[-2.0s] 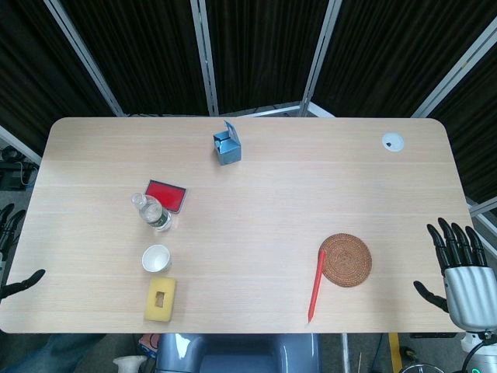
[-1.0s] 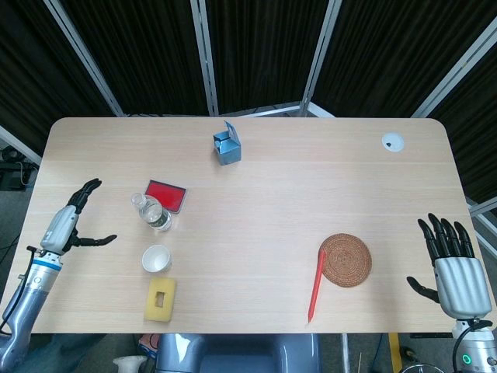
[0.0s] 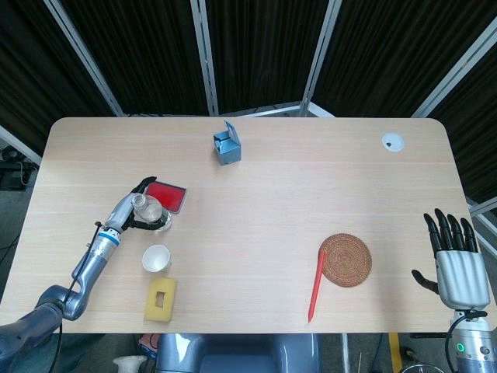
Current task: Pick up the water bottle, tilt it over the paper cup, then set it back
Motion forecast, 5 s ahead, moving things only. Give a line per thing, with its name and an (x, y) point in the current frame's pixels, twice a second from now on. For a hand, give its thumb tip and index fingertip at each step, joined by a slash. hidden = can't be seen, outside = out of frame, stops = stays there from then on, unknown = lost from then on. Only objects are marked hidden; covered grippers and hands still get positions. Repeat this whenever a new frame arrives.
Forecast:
clear plastic water bottle: (154, 214) (157, 212) (156, 208) (144, 203) (104, 210) (102, 221) (118, 225) (117, 224) (114, 223) stops
left robot hand: (165, 224)/(156, 178) (171, 223)/(165, 188) (170, 216)/(169, 201) (157, 213)/(158, 196) (116, 225)/(118, 198) (102, 235)/(113, 209) (111, 235)/(130, 211) (109, 234)/(130, 211) (107, 232)/(129, 211) stops
right robot hand: (412, 271)/(425, 214) (413, 270)/(425, 214) (412, 271)/(424, 214) (411, 273)/(423, 215) (410, 275)/(422, 218) (415, 274)/(429, 217) (421, 274)/(437, 216) (426, 272)/(445, 215) stops

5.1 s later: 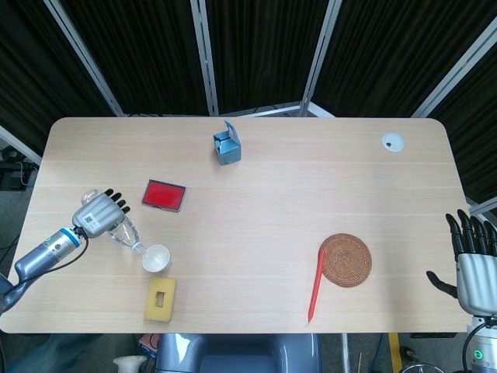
clear plastic water bottle: (112, 220) (113, 220) (119, 220) (130, 219) (155, 209) (182, 212) (186, 212) (187, 218) (186, 222) stops
left robot hand: (107, 230)/(130, 209) (109, 230)/(131, 209) (113, 232)/(136, 208) (124, 233)/(142, 207) (164, 223)/(170, 206) (194, 225)/(196, 211) (199, 222)/(199, 210) (201, 228)/(202, 210) (199, 237)/(202, 200) (189, 239)/(190, 189) (163, 232)/(160, 179)
right robot hand: (427, 272)/(447, 214) (427, 272)/(447, 214) (428, 272)/(448, 214) (427, 272)/(446, 214) (425, 273)/(444, 215) (429, 270)/(449, 213) (436, 270)/(457, 213) (436, 270)/(457, 212) (435, 270)/(456, 212) (433, 271)/(453, 213) (429, 273)/(448, 215)

